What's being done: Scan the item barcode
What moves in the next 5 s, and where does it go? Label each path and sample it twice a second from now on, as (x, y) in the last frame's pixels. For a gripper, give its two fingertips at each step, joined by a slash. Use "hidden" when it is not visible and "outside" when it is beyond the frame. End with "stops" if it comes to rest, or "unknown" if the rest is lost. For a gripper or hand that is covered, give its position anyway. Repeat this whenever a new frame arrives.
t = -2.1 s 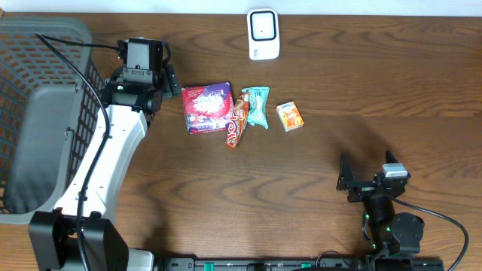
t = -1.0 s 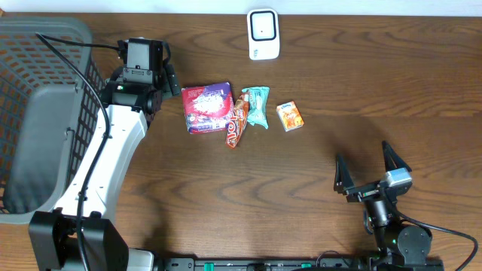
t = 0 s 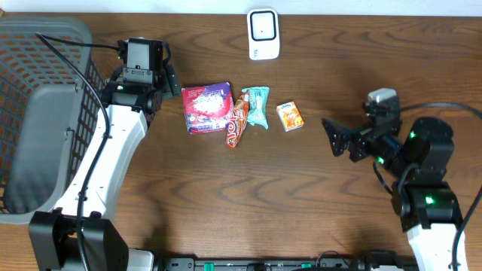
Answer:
robot's right gripper: (324, 120)/(360, 105) (305, 132)/(330, 120) (304, 129)/(328, 126) (306, 127)/(329, 131) (307, 124)/(331, 130) (322, 110)/(352, 120) (316, 94)/(351, 101) (309, 89)/(343, 96) (309, 87)/(343, 95) (303, 91)/(336, 100) (298, 91)/(330, 100)

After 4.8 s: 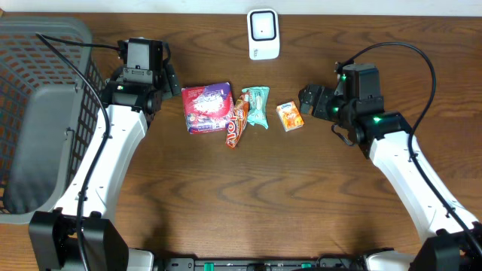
small orange packet: (290, 116) (290, 116) hidden hidden hidden hidden hidden (291, 103) (293, 101) (283, 101) (285, 122)
robot's right gripper: (300, 93)/(333, 102) (294, 103)/(313, 108) (291, 91)/(323, 95) (277, 100)/(292, 97) (272, 120)/(285, 114) (278, 119)/(287, 116) (285, 120)/(285, 120) (284, 112)/(284, 112) (296, 97)/(296, 97) (287, 100)/(287, 100) (298, 127)/(298, 127)

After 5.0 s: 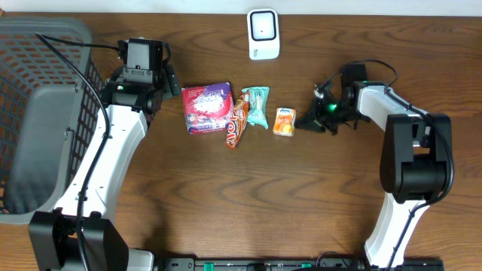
small orange packet: (285, 122) (284, 122) (284, 122) (282, 122) (275, 123) (266, 126) (266, 126) (266, 126) (266, 126) (265, 125) (265, 121)
robot's right gripper: (298, 127)/(298, 127) (306, 113)/(318, 118) (287, 110)/(306, 116) (281, 116)/(293, 120) (282, 120)/(282, 120) (271, 120)/(271, 120) (272, 117)/(272, 117) (276, 110)/(278, 111) (262, 124)/(276, 127) (262, 124)/(270, 126) (263, 123)/(263, 123)

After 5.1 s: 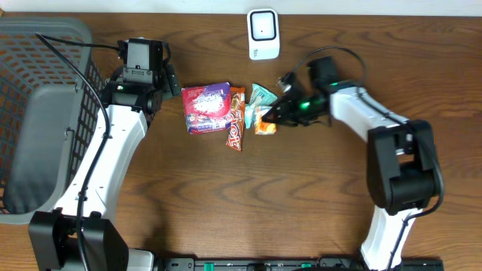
small orange packet: (265, 120) (266, 121) (266, 122) hidden hidden hidden hidden hidden (405, 74) (429, 89) (431, 89)
robot's right gripper: (266, 118)/(266, 118) (271, 117)/(271, 117) (264, 116)/(265, 116) (288, 88)/(289, 88) (285, 19)/(286, 19) (270, 0)/outside (274, 22)/(274, 21) (333, 28)/(334, 28) (416, 70)/(417, 70) (410, 77)/(444, 88) (392, 50)/(423, 58)

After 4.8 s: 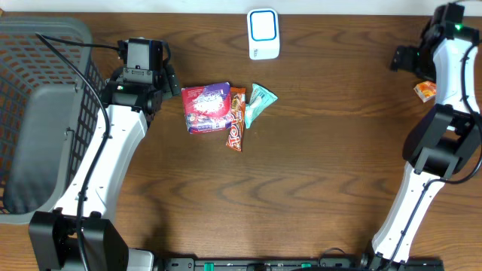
teal snack packet: (258, 104) (258, 104) (258, 104) (258, 104) (255, 103) (282, 102) (291, 104) (285, 101) (277, 97) (270, 89) (268, 68)
red-orange candy bar: (236, 119) (236, 119) (236, 119) (236, 119) (235, 122) (240, 133) (247, 137) stops
robot's right gripper: (396, 67)/(430, 77) (354, 46)/(374, 50) (254, 79)/(285, 80) (257, 101)/(280, 106) (250, 105)/(268, 112) (290, 108)/(305, 115) (289, 96)/(308, 103) (289, 89)/(307, 98) (291, 104)/(291, 105) (269, 92)/(269, 92) (270, 103)/(270, 104)

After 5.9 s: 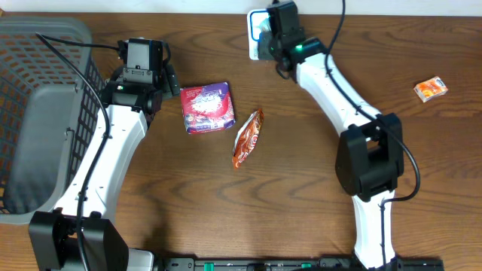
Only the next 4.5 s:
teal snack packet: (266, 32) hidden hidden hidden hidden (412, 75) stops
robot's right gripper: (269, 36)/(270, 36) (267, 17)/(268, 17) (350, 27)/(351, 27) (440, 67)/(443, 68) (426, 74)/(430, 77) (414, 72)/(425, 80) (373, 60)/(383, 68) (268, 85)/(284, 89) (248, 118)/(267, 119) (245, 134)/(265, 134)

